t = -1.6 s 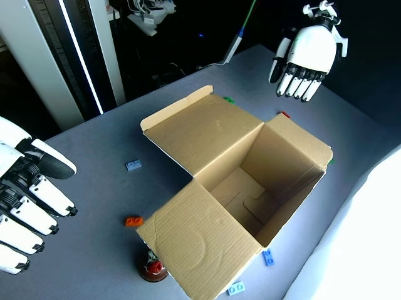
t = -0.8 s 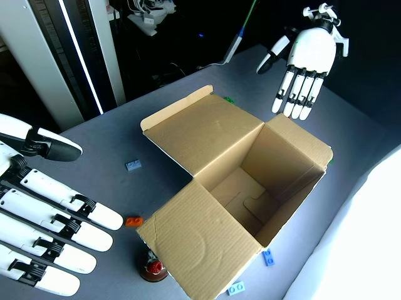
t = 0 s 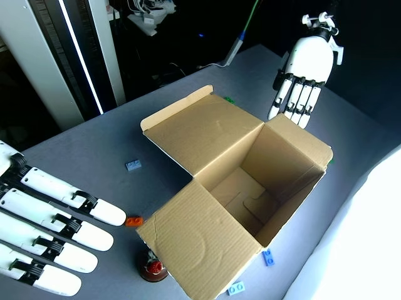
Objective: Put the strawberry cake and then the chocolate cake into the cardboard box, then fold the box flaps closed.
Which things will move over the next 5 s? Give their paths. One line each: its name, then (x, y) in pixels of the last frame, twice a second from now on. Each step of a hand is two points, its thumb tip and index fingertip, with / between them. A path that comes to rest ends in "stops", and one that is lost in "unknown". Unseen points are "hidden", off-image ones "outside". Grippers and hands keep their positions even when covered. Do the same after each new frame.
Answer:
cream strawberry cake with red stripes: hidden hidden hidden hidden hidden hidden hidden hidden hidden (304, 102) (316, 97)
right robot hand: (275, 89)/(269, 119) (273, 104)/(270, 132) (271, 119)/(271, 145) (274, 126)/(272, 150) (276, 132)/(274, 156) (278, 137)/(276, 159) (278, 140)/(277, 158) (280, 129)/(280, 147) (291, 109)/(292, 129) (303, 96)/(306, 118) (314, 88)/(318, 114)

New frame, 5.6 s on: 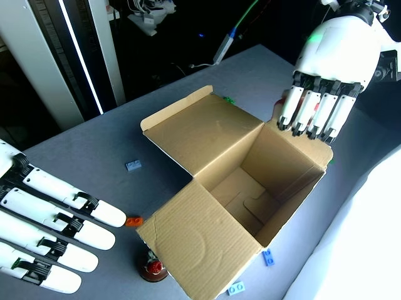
cream strawberry cake with red stripes: (293, 112) (274, 133) (266, 161) (256, 198) stops
brown chocolate cake: (153, 265) (153, 265) (153, 265) (153, 265) (153, 265) (153, 265) (153, 265) (153, 265) (150, 263) (137, 254) (123, 245)
left robot hand: (14, 181)/(125, 220) (42, 176)/(132, 217) (74, 185)/(132, 232) (85, 201)/(136, 269) (104, 219)/(151, 284) (122, 238)/(165, 299) (132, 242)/(173, 297) (141, 247)/(182, 295) (146, 250)/(184, 291) (132, 242)/(164, 278) (117, 234)/(144, 264)
right robot hand: (293, 103)/(283, 128) (274, 122)/(260, 153) (263, 134)/(252, 182) (255, 130)/(249, 186) (270, 107)/(279, 160) (284, 84)/(309, 134) (277, 81)/(298, 128) (269, 78)/(287, 122) (263, 77)/(278, 118) (260, 81)/(276, 121) (258, 85)/(275, 125)

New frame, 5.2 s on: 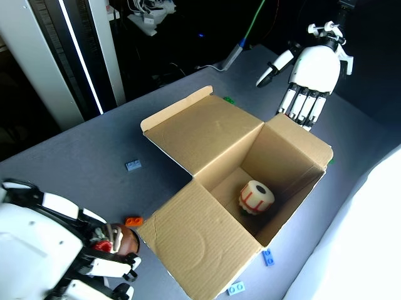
brown chocolate cake: (118, 242) (110, 233) (103, 224) hidden hidden hidden (246, 186) (246, 190) hidden hidden (222, 194)
left robot hand: (112, 231)/(137, 259) (103, 221)/(132, 250) (95, 211)/(127, 242) (130, 200)/(164, 224) (194, 187)/(230, 200) (225, 178)/(261, 187) (233, 171)/(270, 181) (234, 162)/(283, 176) (230, 145)/(303, 180) (195, 159)/(260, 216) (140, 195)/(175, 273)
right robot hand: (257, 86)/(274, 126) (255, 87)/(272, 126) (253, 88)/(269, 126) (252, 89)/(267, 127) (250, 91)/(266, 128) (250, 91)/(265, 128) (250, 92)/(265, 128) (250, 92)/(265, 128) (255, 98)/(274, 131) (264, 104)/(288, 134) (276, 108)/(304, 136)

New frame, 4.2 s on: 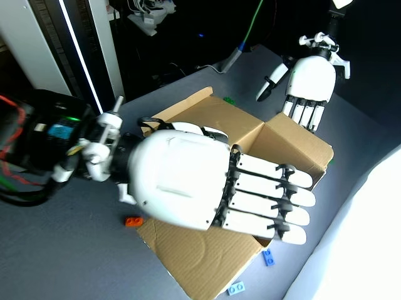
cardboard box with flaps: (238, 187) (238, 187) (238, 187) (238, 187) (238, 187) (238, 187) (239, 184) (241, 180) (244, 182) (243, 181) (241, 178)
left robot hand: (228, 138)/(311, 182) (173, 174)/(226, 239) (130, 201)/(159, 282) (135, 199)/(164, 271) (139, 196)/(169, 260) (145, 193)/(180, 252) (159, 175)/(207, 231) (180, 153)/(235, 204) (195, 159)/(245, 211) (185, 165)/(231, 223) (168, 170)/(211, 237)
right robot hand: (258, 101)/(278, 133) (269, 105)/(295, 135) (276, 108)/(305, 136) (268, 103)/(293, 137) (259, 99)/(281, 138) (253, 102)/(271, 144) (253, 112)/(268, 153) (263, 111)/(282, 152) (288, 107)/(319, 146) (275, 101)/(298, 139) (252, 95)/(263, 131)

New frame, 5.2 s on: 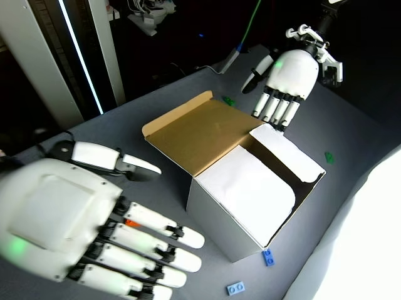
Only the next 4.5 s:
cardboard box with flaps: (240, 178) (240, 178) (239, 174) (250, 185) (257, 192) stops
left robot hand: (161, 172)/(204, 242) (90, 187)/(117, 287) (92, 185)/(121, 277) (96, 181)/(126, 269) (98, 178)/(130, 263) (99, 176)/(131, 262) (99, 176)/(133, 259) (103, 171)/(141, 244) (106, 168)/(148, 234) (139, 150)/(140, 159)
right robot hand: (242, 92)/(249, 128) (221, 84)/(218, 119) (204, 80)/(211, 106) (219, 88)/(232, 125) (230, 98)/(248, 142) (234, 107)/(253, 152) (258, 99)/(288, 144) (270, 88)/(297, 132) (276, 81)/(291, 103) (286, 79)/(298, 91)

